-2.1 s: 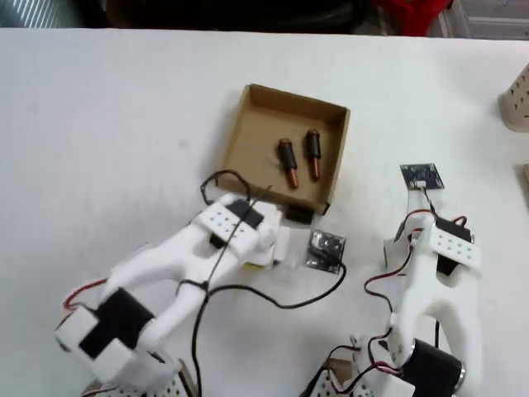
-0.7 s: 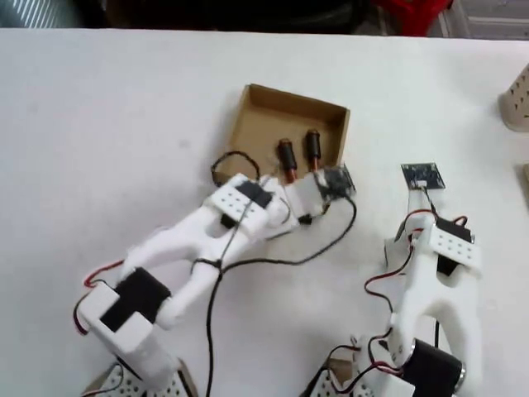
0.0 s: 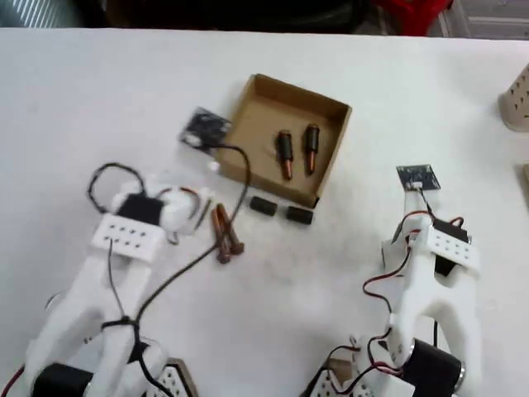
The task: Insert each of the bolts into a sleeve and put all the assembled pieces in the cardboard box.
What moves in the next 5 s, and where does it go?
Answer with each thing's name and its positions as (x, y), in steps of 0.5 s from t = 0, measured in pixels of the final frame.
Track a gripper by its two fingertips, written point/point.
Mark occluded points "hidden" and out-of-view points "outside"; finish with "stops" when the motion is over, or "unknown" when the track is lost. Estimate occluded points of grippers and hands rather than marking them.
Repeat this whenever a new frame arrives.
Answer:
left gripper: (176, 212)/(184, 217) (126, 227)/(137, 228) (131, 231)/(143, 232) (139, 228)/(150, 231) (141, 227)/(152, 232) (142, 227)/(154, 232) (143, 227)/(155, 232) (143, 227)/(155, 232) (140, 226)/(152, 232) (137, 226)/(149, 230) (134, 226)/(146, 229)
right gripper: (396, 249)/(409, 251) (394, 249)/(407, 251) (394, 249)/(407, 251) (394, 249)/(407, 251) (394, 249)/(407, 251) (394, 249)/(407, 251) (394, 249)/(407, 251) (394, 249)/(407, 251) (366, 237)/(380, 236) (320, 216)/(333, 213) (274, 195)/(287, 189)

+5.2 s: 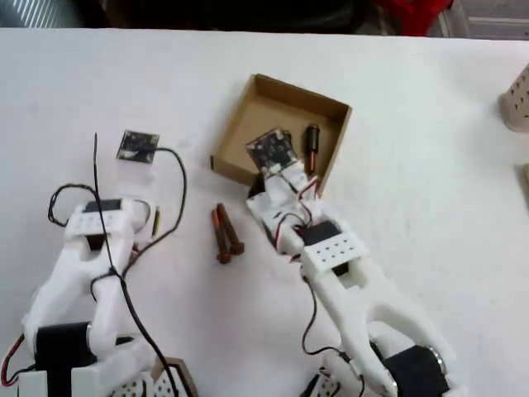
rusty bolt: (136, 246) (136, 246) (136, 246) (135, 219) (134, 174) (145, 150) (160, 130) (174, 110) (178, 139) (193, 156) (195, 160)
black sleeve: hidden (212, 189) (222, 191) (224, 194) (217, 197) (212, 200) (208, 203) (203, 206) (207, 209) hidden hidden
left gripper: (133, 226)/(145, 228) (133, 226)/(145, 228) (133, 226)/(145, 228) (131, 206)/(143, 207) (129, 174)/(140, 172) (140, 152)/(152, 150) (154, 133)/(169, 130) (169, 114)/(185, 110) (172, 144)/(188, 140) (187, 161)/(204, 158) (190, 166)/(206, 163)
right gripper: (255, 187)/(269, 179) (219, 191)/(234, 181) (213, 194)/(230, 186) (215, 197)/(232, 191) (208, 201)/(225, 194) (204, 205)/(220, 197) (200, 208)/(215, 200) (197, 212)/(211, 203) (199, 215)/(216, 206) stops

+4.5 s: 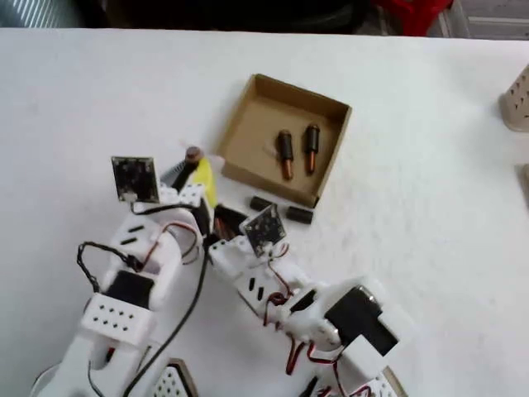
rusty bolt: (193, 156) (195, 160) (201, 180) (205, 186) (206, 195) (206, 206) (206, 208) (228, 201) (255, 191) (287, 173) (303, 147)
black sleeve: hidden hidden hidden hidden hidden hidden (207, 213) (229, 207) (256, 200) (288, 182) (303, 144)
left gripper: (187, 161)/(204, 158) (190, 166)/(206, 163) (194, 185)/(212, 183) (195, 189)/(234, 193) (191, 191)/(236, 195) (187, 194)/(231, 197) (141, 176)/(156, 173) (134, 193)/(143, 190) (136, 218)/(146, 218) (147, 239)/(159, 239) (151, 243)/(163, 243)
right gripper: (199, 216)/(216, 207) (199, 216)/(216, 207) (199, 216)/(216, 207) (199, 216)/(216, 207) (199, 217)/(216, 207) (199, 218)/(217, 208) (199, 218)/(217, 208) (219, 210)/(238, 203) (246, 200)/(265, 195) (277, 181)/(297, 179) (295, 149)/(311, 145)

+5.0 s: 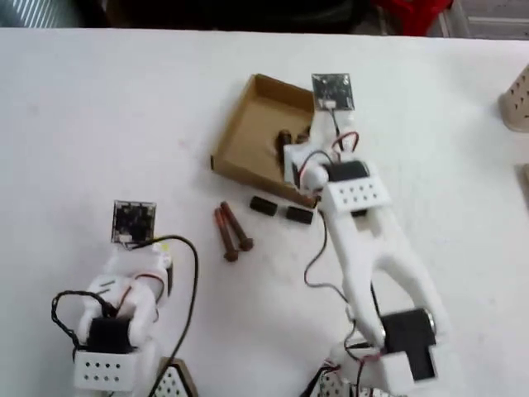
cardboard box: (281, 141) (281, 141) (281, 141) (281, 141) (281, 141) (281, 141) (281, 141) (281, 140) (281, 135) (281, 131) (281, 127)
assembled bolt and sleeve: (285, 154) (285, 154) (283, 155) (283, 155) (284, 155) (284, 155) (284, 155) (284, 154) (285, 149) (285, 145) (285, 141)
assembled bolt and sleeve: (312, 148) (312, 148) hidden (316, 149) (318, 149) hidden (321, 147) (321, 146) (321, 141) (321, 136) (321, 132)
rusty bolt: (303, 147) (301, 154) (293, 155) (301, 151) (304, 151) (304, 151) (304, 150) (304, 149) (304, 144) (304, 140) (303, 136)
black sleeve: (303, 144) hidden (292, 146) (298, 143) hidden hidden (301, 140) hidden hidden hidden (300, 129)
right gripper: (295, 149)/(311, 145) (281, 141)/(305, 137) (275, 140)/(300, 136) (287, 138)/(311, 135) (294, 146)/(316, 140) (291, 171)/(312, 160) (289, 218)/(308, 204) (302, 213)/(319, 198) (300, 217)/(316, 200) (299, 220)/(314, 201) (298, 223)/(311, 203)

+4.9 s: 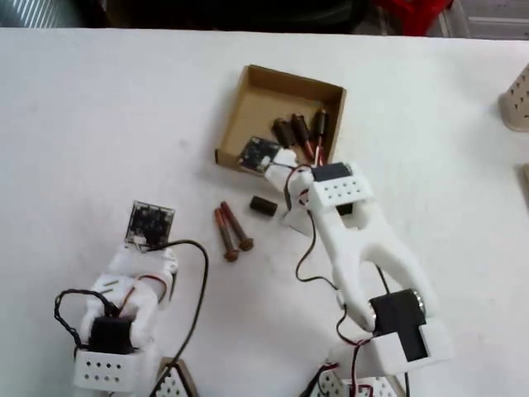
left gripper: (157, 246)/(167, 248) (157, 246)/(167, 248) (157, 246)/(167, 248) (157, 246)/(167, 248) (162, 246)/(172, 248) (172, 244)/(181, 247) (200, 233)/(209, 240) (228, 222)/(236, 233) (238, 215)/(243, 233) (238, 214)/(239, 240) (236, 213)/(233, 249)
right gripper: (298, 222)/(312, 203) (298, 224)/(307, 205) (298, 223)/(306, 208) (330, 233)/(341, 224) (347, 240)/(360, 233) (357, 244)/(370, 239) (361, 244)/(374, 239) stops

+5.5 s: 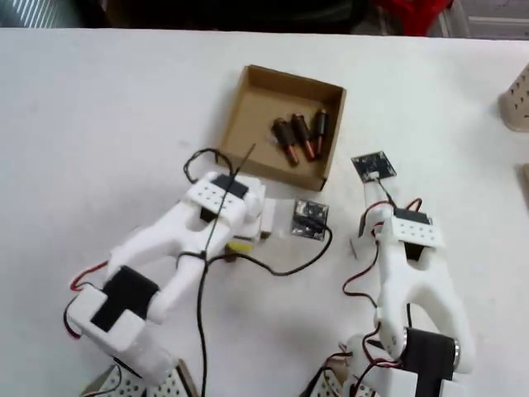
rusty bolt: (245, 223) (246, 223) hidden hidden hidden hidden hidden hidden hidden hidden (143, 157)
black sleeve: hidden hidden hidden hidden hidden hidden hidden hidden (244, 179) (217, 184) (207, 198)
left gripper: (237, 216)/(234, 250) (241, 215)/(239, 245) (242, 217)/(242, 234) (233, 214)/(235, 225) (199, 201)/(206, 209) (151, 195)/(162, 197) (128, 198)/(139, 199) (125, 198)/(136, 199) (125, 198)/(136, 199) (126, 191)/(137, 192) (137, 160)/(151, 160)
right gripper: (365, 243)/(378, 239) (365, 243)/(378, 239) (365, 243)/(378, 239) (365, 243)/(378, 239) (365, 243)/(378, 239) (350, 238)/(363, 234) (322, 216)/(336, 212) (276, 197)/(293, 193) (234, 184)/(253, 178) (207, 190)/(226, 182) (198, 203)/(217, 194)

